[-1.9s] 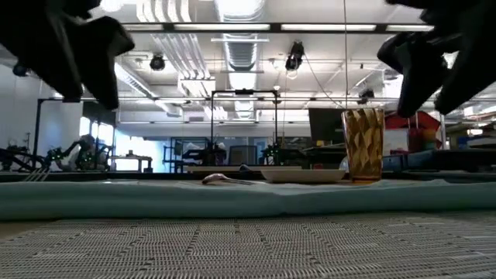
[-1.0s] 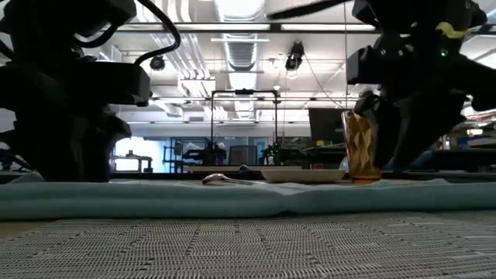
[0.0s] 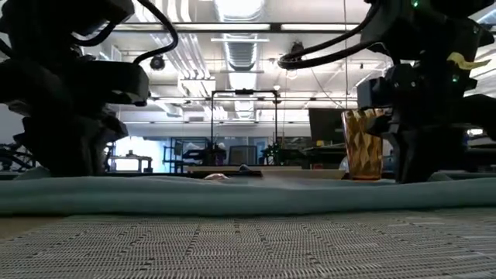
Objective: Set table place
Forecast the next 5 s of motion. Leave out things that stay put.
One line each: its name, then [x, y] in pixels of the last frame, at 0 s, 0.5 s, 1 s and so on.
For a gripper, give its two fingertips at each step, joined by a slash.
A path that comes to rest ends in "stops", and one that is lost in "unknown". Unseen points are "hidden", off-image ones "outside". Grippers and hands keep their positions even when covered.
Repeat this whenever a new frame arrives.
light green cloth napkin: [244, 195] [248, 166] [253, 137] [257, 108] [263, 91] [283, 130] [279, 170] [263, 202] stops
left gripper: [81, 184]/[88, 183] [94, 132]/[101, 129] [107, 84]/[113, 81] [113, 57]/[120, 53] [121, 45]/[127, 41] [134, 90]/[140, 85] [94, 140]/[102, 136] [58, 166]/[68, 162] [142, 119]/[154, 114] [92, 200]/[111, 195] [95, 151]/[106, 146]
right gripper: [408, 187]/[401, 185] [409, 153]/[403, 150] [411, 119]/[406, 115] [416, 86]/[411, 83] [427, 66]/[421, 62] [457, 91]/[451, 87] [480, 134]/[477, 130] [494, 162]/[494, 159] [486, 117]/[482, 115] [450, 195]/[427, 190] [460, 195]/[437, 190]

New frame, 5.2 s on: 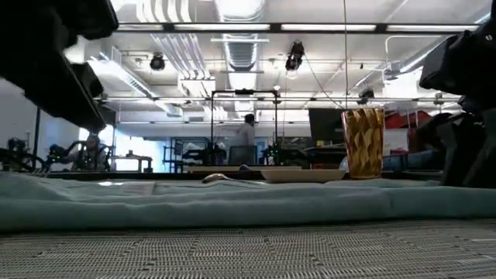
light green cloth napkin: [260, 205] [260, 207] [260, 206] [260, 206] [260, 206] [260, 206] [260, 206] [261, 206] [267, 201] [285, 183] [266, 166]
grey woven placemat: [262, 236] [263, 236] [270, 236] stops
left gripper: [96, 132]/[104, 127] [41, 183]/[65, 181] [85, 119]/[120, 119] [204, 170]/[213, 165] [218, 183]/[225, 177] [243, 153]/[252, 144] [271, 194]/[280, 189] [282, 197]/[290, 192] [290, 194]/[299, 189] [292, 194]/[300, 189] [295, 191]/[303, 186]
right gripper: [463, 195]/[442, 191] [465, 184]/[445, 181] [484, 143]/[459, 143] outside outside outside outside outside outside [455, 63]/[449, 60] [376, 13]/[369, 12]

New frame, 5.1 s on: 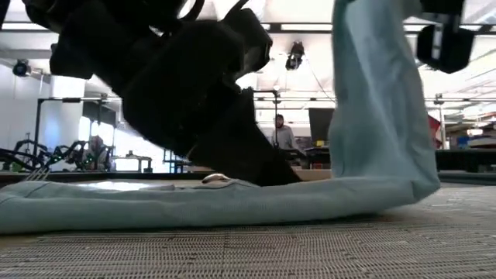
light green cloth napkin: [260, 163] [247, 166] [229, 172] [196, 184] [187, 188] [178, 192] [176, 196] [179, 199] [182, 202] [185, 197] [186, 198]
left gripper: [296, 191]/[304, 185] [177, 174]/[188, 169] [78, 162]/[92, 157] [59, 164]/[73, 160] [34, 159]/[43, 155] [10, 153]/[12, 149] [21, 156]/[25, 152] [57, 164]/[66, 159] [92, 173]/[107, 166] [88, 142]/[102, 135] [140, 100]/[149, 95]
right gripper: [357, 0]/[349, 0] [313, 2]/[306, 2] [255, 17]/[249, 16] [165, 67]/[161, 64] [150, 59]/[163, 76] [136, 52]/[166, 88] [155, 77]/[182, 111] [198, 125]/[208, 141] [240, 173]/[234, 171] [243, 155]/[236, 151] [297, 102]/[291, 98]

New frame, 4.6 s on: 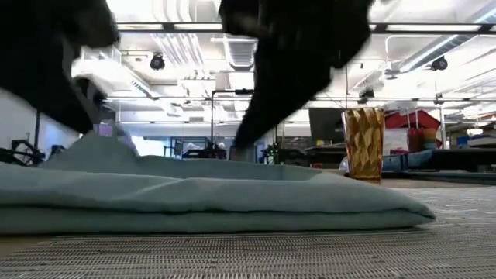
light green cloth napkin: [186, 195] [186, 198] [183, 199] [171, 202] [180, 199] [209, 187] [168, 184] [128, 183] [127, 179] [123, 185] [118, 190]
grey woven placemat: [282, 238] [282, 238] [281, 238] [275, 239] [276, 238] [277, 236] [270, 234] [265, 234] stops
left gripper: [85, 133]/[98, 126] [154, 91]/[162, 88] [92, 164]/[114, 164] [42, 164]/[76, 166] [146, 168]/[156, 166] [163, 181]/[176, 178] [130, 176]/[142, 174] [117, 163]/[125, 160] [120, 152]/[128, 149] [107, 143]/[115, 140] [94, 134]/[103, 131]
right gripper: [242, 148]/[235, 144] [311, 90]/[305, 86] [334, 159]/[323, 153] [332, 153]/[322, 148] [339, 155]/[327, 150] [369, 159]/[349, 155] [386, 169]/[367, 164] [386, 169]/[375, 163] [392, 191]/[380, 184] [394, 195]/[382, 186] [396, 198]/[384, 189]

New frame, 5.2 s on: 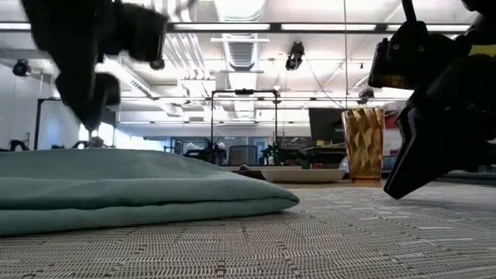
light green cloth napkin: [116, 192] [116, 192] [116, 192] [116, 192] [115, 193] [112, 193] [107, 193] [105, 191] [101, 187] [95, 181] [94, 182]
left gripper: [89, 131]/[98, 128] [127, 103]/[134, 97] [130, 94]/[136, 85] [0, 163]/[0, 151] [0, 177]/[0, 165] [0, 167]/[0, 160] [0, 135]/[0, 132] [0, 125]/[0, 122] [0, 112]/[0, 109] [0, 90]/[0, 89] [0, 95]/[0, 93]
right gripper: [397, 199]/[384, 191] [389, 195]/[378, 187] [383, 191]/[372, 184] [384, 191]/[372, 184] [381, 189]/[370, 182] [378, 187]/[368, 181] [377, 169]/[367, 163] [247, 157]/[231, 141] [146, 183]/[129, 162] [131, 222]/[119, 206] [126, 237]/[115, 223]

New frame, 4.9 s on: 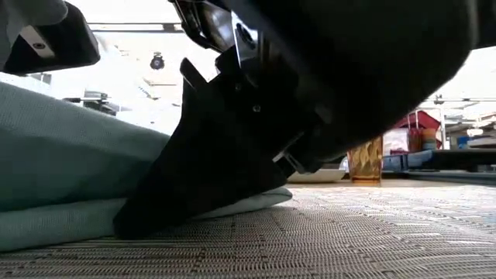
light green cloth napkin: [93, 180] [96, 189] [99, 192] [100, 192] [104, 194] [108, 196] [109, 196] [99, 196] [96, 196] [93, 193] [95, 191]
grey woven placemat: [259, 234] [260, 234] [263, 234] [264, 235] [269, 235] [270, 236] [269, 236] [256, 235] [252, 234] stops
left gripper: [0, 87]/[0, 85] [0, 98]/[19, 96] [4, 90]/[45, 89] [15, 123]/[43, 120] [26, 151]/[43, 147] [124, 98]/[133, 95] [196, 131]/[203, 129] [214, 154]/[234, 157] [205, 178]/[224, 177] [209, 179]/[219, 177] [217, 170]/[225, 168]
right gripper: [126, 237]/[115, 223] [128, 238]/[117, 224] [131, 241]/[119, 226] [130, 244]/[117, 227] [146, 237]/[132, 217] [389, 117]/[350, 119] [445, 186]/[419, 179] [431, 209]/[414, 200] [431, 210]/[411, 201] [425, 210]/[406, 201] [423, 210]/[405, 201]

